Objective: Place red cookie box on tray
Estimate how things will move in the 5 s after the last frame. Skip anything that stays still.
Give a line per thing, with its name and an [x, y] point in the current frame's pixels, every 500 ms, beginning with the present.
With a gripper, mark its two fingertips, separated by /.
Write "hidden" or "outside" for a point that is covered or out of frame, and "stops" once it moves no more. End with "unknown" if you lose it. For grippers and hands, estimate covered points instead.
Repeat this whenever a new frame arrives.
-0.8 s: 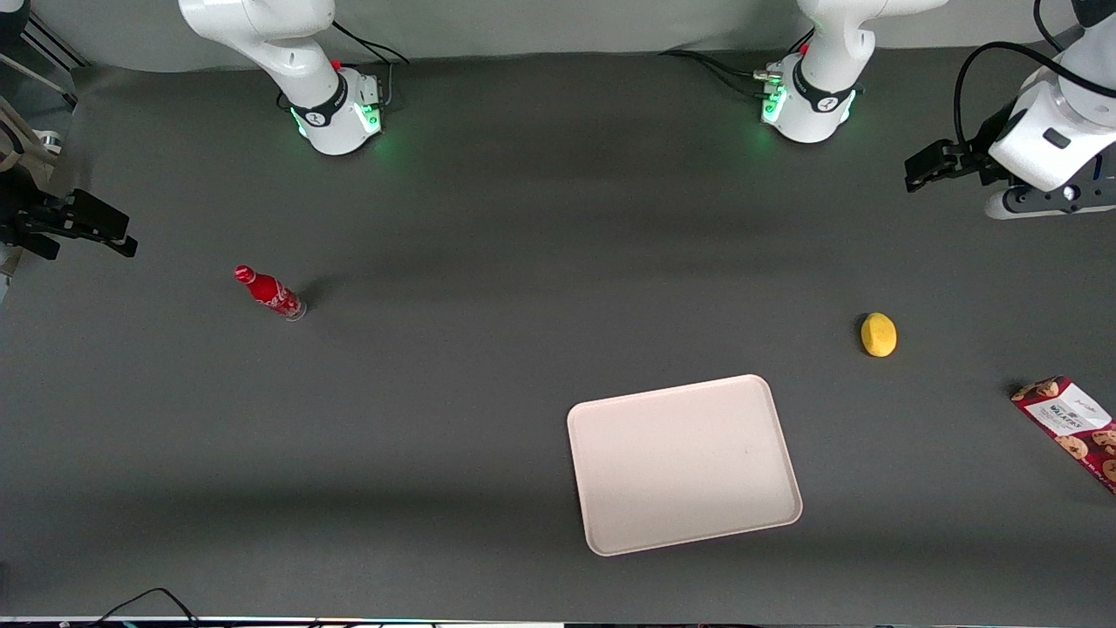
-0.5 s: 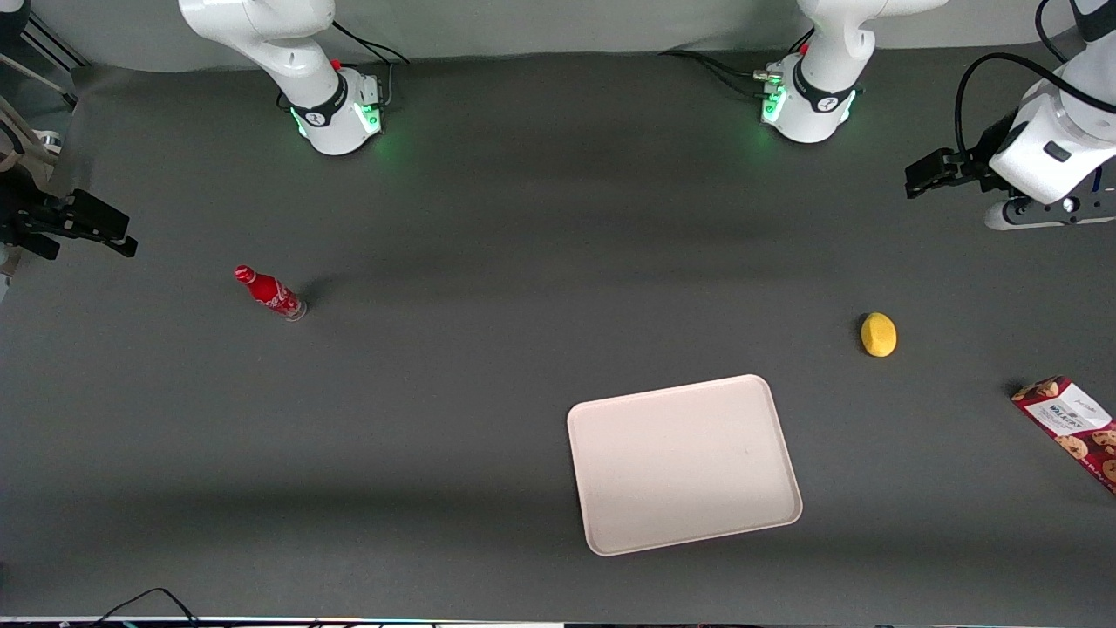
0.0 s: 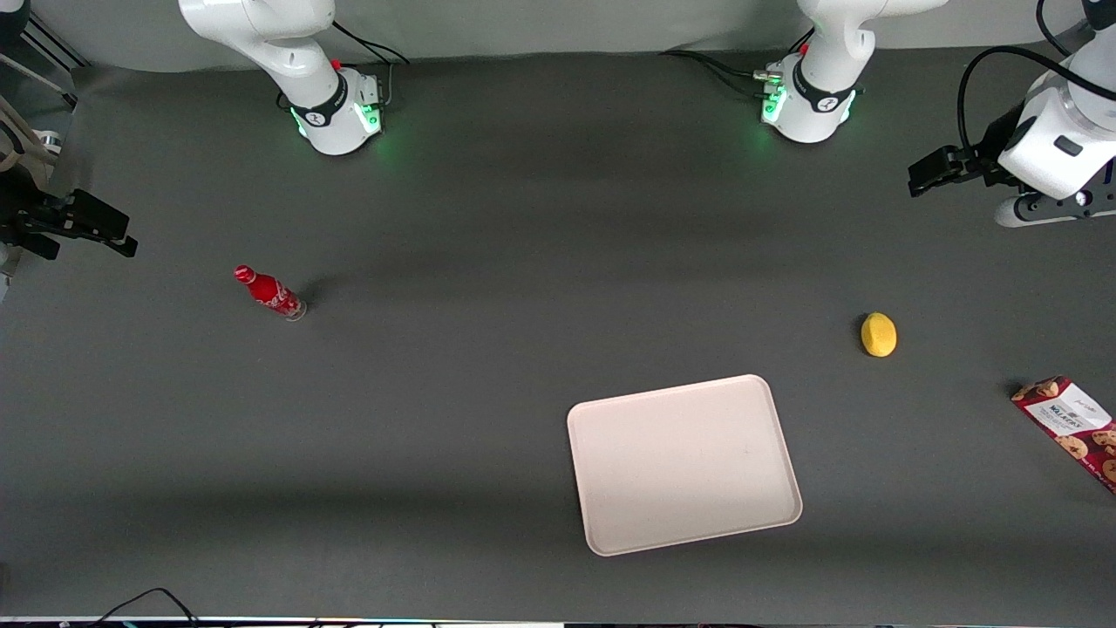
red cookie box: [1085, 434] [1085, 434] [1085, 434] [1085, 434] [1085, 434] [1083, 443] [1072, 425] [1019, 405] [839, 412] [811, 426] [782, 441]
gripper: [911, 191]/[981, 183] [984, 236]/[1057, 218] [1091, 373]/outside [1108, 448]/outside [1080, 452]/outside [1083, 462]/[1097, 457] [1098, 450]/[1105, 447] [1013, 413]/[1021, 409] [804, 428]/[812, 426] [766, 454]/[774, 452] [783, 448]/[831, 437]

